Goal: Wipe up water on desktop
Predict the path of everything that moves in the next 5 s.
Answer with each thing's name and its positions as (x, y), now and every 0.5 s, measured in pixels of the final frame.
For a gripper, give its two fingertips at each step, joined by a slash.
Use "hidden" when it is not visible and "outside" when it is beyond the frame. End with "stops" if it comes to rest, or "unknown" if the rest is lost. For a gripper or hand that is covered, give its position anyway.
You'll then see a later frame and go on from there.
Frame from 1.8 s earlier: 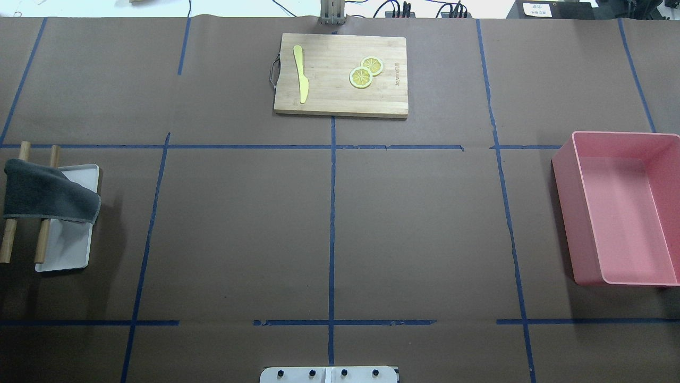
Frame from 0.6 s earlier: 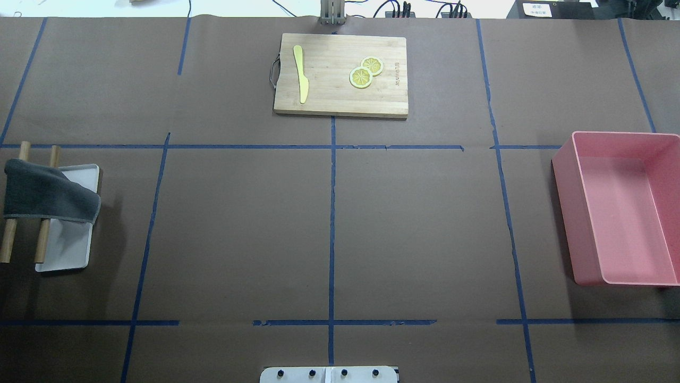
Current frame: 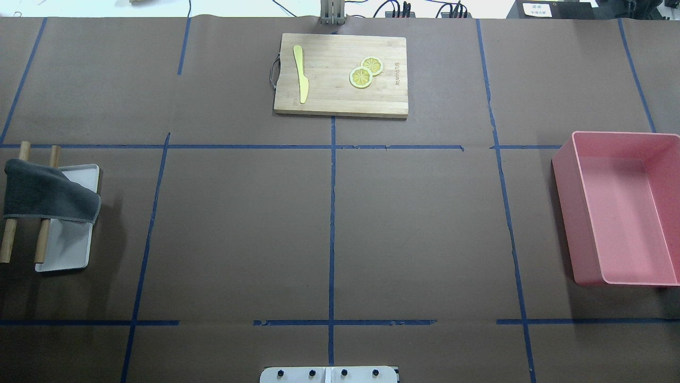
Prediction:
robot's left gripper: outside outside outside/(13, 177) outside/(16, 180) outside/(15, 180) outside/(14, 182) outside/(19, 185) outside/(19, 186) outside/(16, 186) outside/(13, 188) (2, 188)/(10, 188)

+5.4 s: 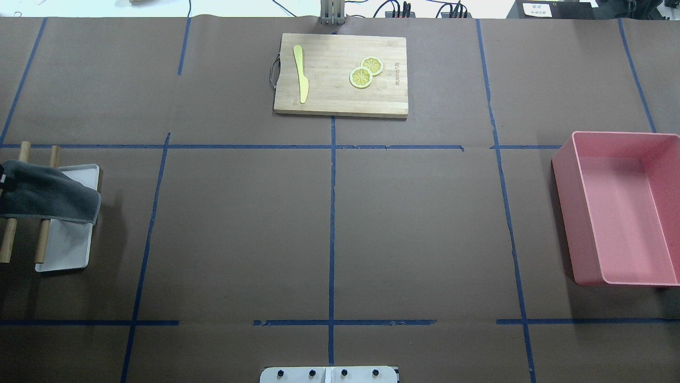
gray cloth: (46, 194) (38, 185) (24, 165) (18, 137) (47, 93) (103, 97) (172, 109) (221, 119) (246, 109) (278, 112) (312, 145)
robot's left gripper: (4, 188)/(6, 188) outside outside outside outside (84, 72)/(85, 71) (132, 76)/(133, 75) (202, 100)/(203, 98) (229, 90)/(230, 89) (264, 91)/(265, 90) (316, 140)/(317, 139)
robot's right gripper: outside outside outside outside outside (597, 71)/(630, 67) (488, 91)/(525, 81) (436, 124)/(475, 109) (378, 166)/(417, 146) (346, 199)/(387, 177) (344, 203)/(385, 179)

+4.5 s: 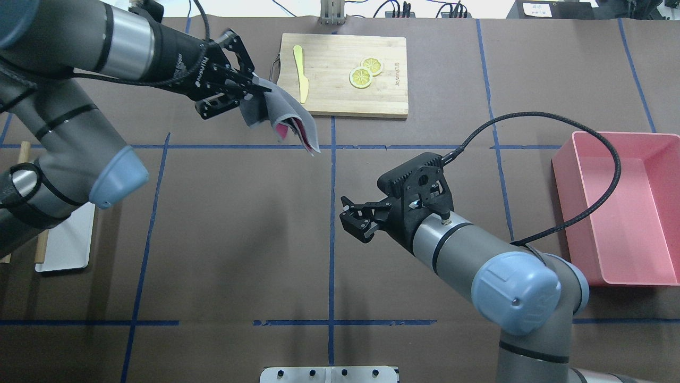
gray cloth: (280, 113) (314, 148) (344, 177) (345, 178) (345, 179) (344, 180) (343, 179) (340, 177) (339, 175) (342, 174) (360, 167)
robot's left gripper: (267, 94)/(268, 93) (318, 143)/(319, 141) (338, 160)/(339, 158) (340, 162)/(341, 160) (341, 163)/(342, 162) (342, 164)/(342, 163) (342, 168)/(343, 166) (331, 185)/(350, 149) (325, 188)/(350, 141) (259, 148)/(286, 100) (98, 70)/(125, 22)
robot's right gripper: (345, 200)/(387, 177) (344, 203)/(386, 179) (337, 205)/(379, 180) (336, 206)/(378, 181) (337, 204)/(370, 184) (350, 193)/(352, 191) (351, 192)/(353, 191) (351, 192)/(353, 191) (351, 191)/(353, 190) (356, 190)/(357, 189) (364, 188)/(365, 187)

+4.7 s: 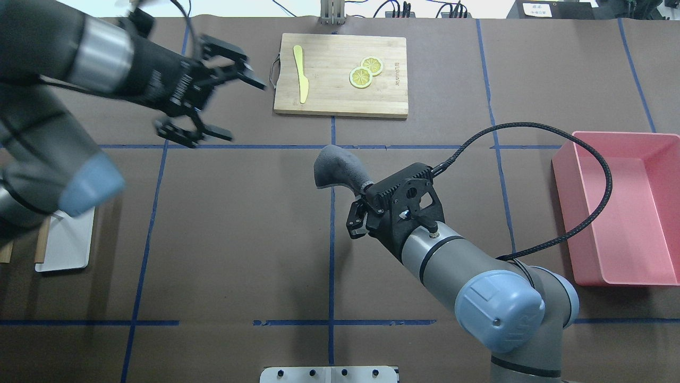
gray cloth: (343, 173) (368, 163) (393, 153) (425, 161) (466, 190) (497, 213) (482, 216) (453, 221) (430, 229) (421, 231) (452, 195)
robot's left gripper: (206, 121)/(235, 73) (47, 51)/(71, 4) outside outside outside outside outside outside outside outside outside
robot's right gripper: (357, 189)/(359, 188) (372, 184)/(374, 183) (411, 166)/(413, 165) (436, 164)/(438, 163) (476, 176)/(478, 174) (496, 201)/(498, 199) (474, 213)/(475, 211) (441, 219)/(442, 217) (420, 230)/(421, 229) (424, 219)/(425, 217) (465, 183)/(466, 182)

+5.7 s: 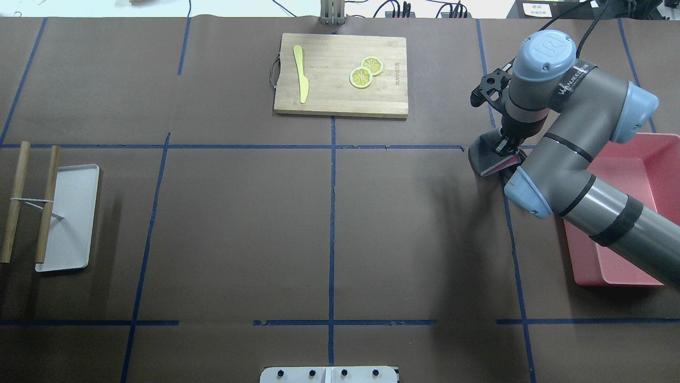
gray cloth: (496, 157) (475, 183) (430, 247) (405, 269) (406, 258) (447, 193) (502, 149) (595, 162) (654, 173) (637, 192) (616, 211)
robot's right gripper: (507, 154)/(508, 153) (464, 191)/(466, 190) (419, 243)/(421, 242) (392, 266)/(393, 265) (406, 236)/(408, 235) (441, 187)/(443, 186) (511, 149)/(514, 148) (621, 163)/(623, 162) outside (671, 184)/(675, 182) (667, 185)/outside

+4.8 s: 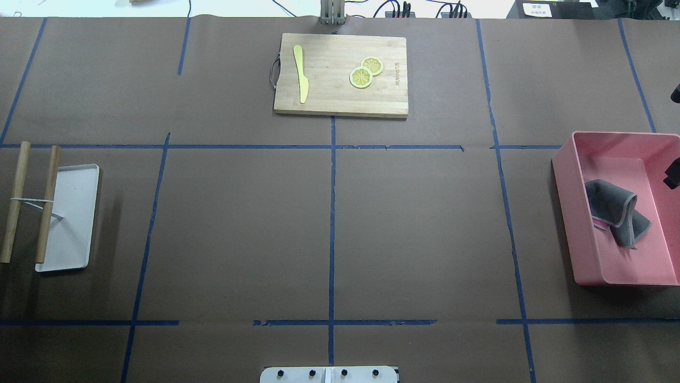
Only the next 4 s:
robot's right gripper: (667, 186)/outside (678, 174)/outside outside outside outside outside outside stops

